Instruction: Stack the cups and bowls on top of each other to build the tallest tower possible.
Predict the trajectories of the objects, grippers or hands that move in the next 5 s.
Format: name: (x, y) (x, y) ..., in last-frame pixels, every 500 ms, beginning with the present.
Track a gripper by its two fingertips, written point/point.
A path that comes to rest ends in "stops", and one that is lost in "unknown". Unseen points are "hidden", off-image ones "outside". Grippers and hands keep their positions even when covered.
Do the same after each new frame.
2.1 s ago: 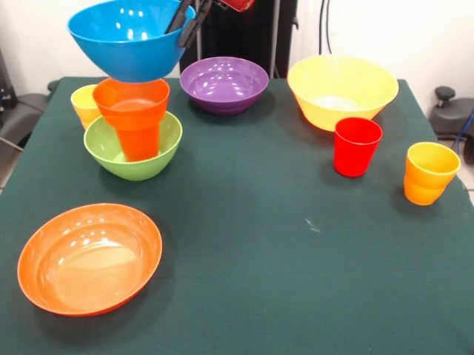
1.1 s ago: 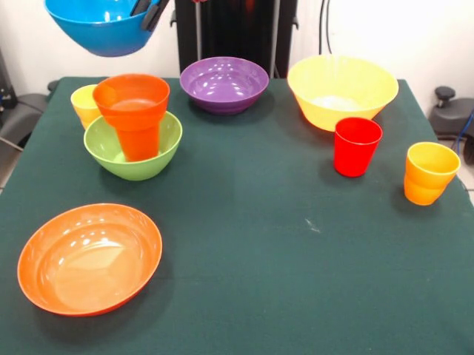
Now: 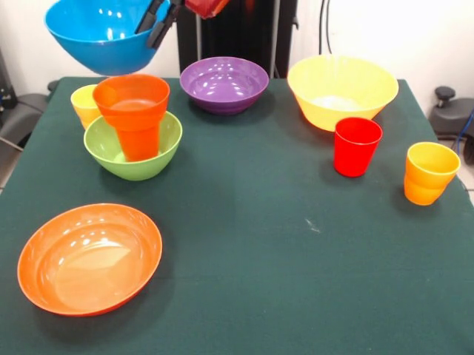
blue bowl: (107, 32) (110, 45) (113, 54) (117, 61) (122, 67) (127, 71) (127, 71) (127, 71) (127, 71) (127, 70) (126, 64)
gripper: (147, 44)/(147, 44) (150, 59)/(150, 59) (153, 72)/(153, 72) (155, 80)/(155, 80) (161, 87)/(161, 87) (166, 90)/(166, 90) (167, 90)/(167, 90) (167, 90)/(167, 90) (167, 90)/(167, 90) (167, 89)/(167, 89) (165, 82)/(165, 82)

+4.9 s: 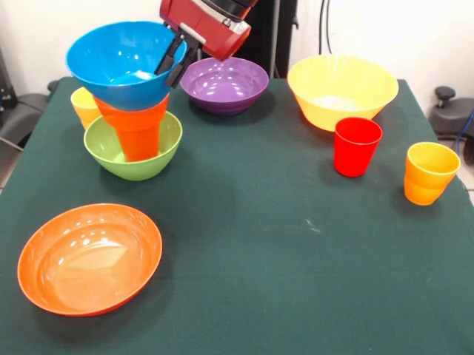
blue bowl: (126, 65) (125, 59) (128, 58) (131, 57) (134, 58) (136, 54) (132, 55) (128, 67) (127, 73) (125, 73) (121, 67)
gripper: (165, 83)/(165, 83) (165, 75)/(165, 75) (166, 75)/(166, 75) (168, 75)/(168, 75) (171, 77)/(171, 77) (173, 72)/(173, 72) (169, 71)/(169, 71) (166, 89)/(166, 89) (166, 95)/(166, 95) (165, 94)/(165, 94) (156, 84)/(156, 84)

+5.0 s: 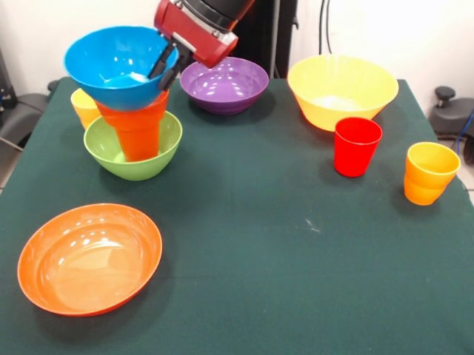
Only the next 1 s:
blue bowl: (121, 67) (110, 57) (117, 58)
gripper: (156, 85)/(156, 85) (145, 72)/(145, 72) (153, 73)/(153, 73)

